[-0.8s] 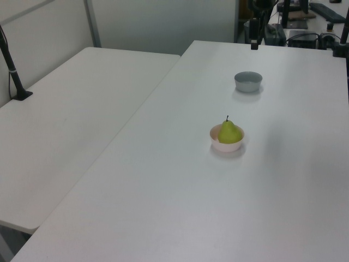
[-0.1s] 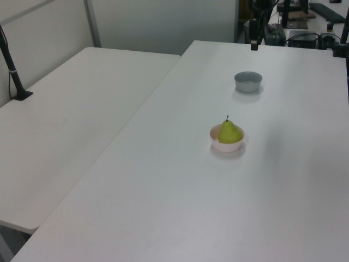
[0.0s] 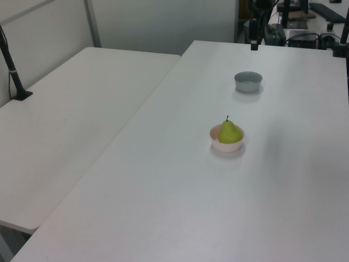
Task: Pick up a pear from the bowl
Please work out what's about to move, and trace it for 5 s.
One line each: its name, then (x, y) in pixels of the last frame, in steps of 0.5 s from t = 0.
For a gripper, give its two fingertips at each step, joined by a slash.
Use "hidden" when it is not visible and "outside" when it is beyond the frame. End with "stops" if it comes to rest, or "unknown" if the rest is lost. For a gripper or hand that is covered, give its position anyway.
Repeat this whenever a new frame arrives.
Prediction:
gripper: (260, 39)/(254, 50) (257, 43)/(252, 55) (251, 55)/(250, 68) (243, 80)/(244, 94) (236, 107)/(236, 121) (233, 115)/(233, 130) (231, 120)/(231, 135) (231, 125)/(231, 139) (230, 127)/(231, 138) (230, 127)/(231, 138) (230, 122)/(230, 133)

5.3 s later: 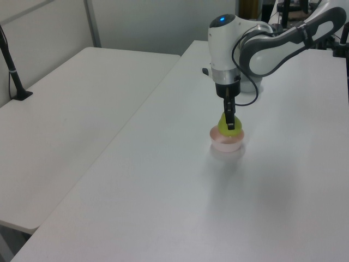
green pear: (230, 124) (228, 105) (232, 91) (239, 79) (239, 92) (239, 102) stops
gripper: (231, 118)/(231, 129) (230, 99)/(229, 110) (234, 86)/(231, 96) (242, 73)/(239, 82) (242, 86)/(239, 95) (241, 97)/(239, 106) (241, 97)/(238, 107) (241, 93)/(237, 106) (245, 68)/(241, 81) (250, 46)/(245, 58) (258, 34)/(252, 46)

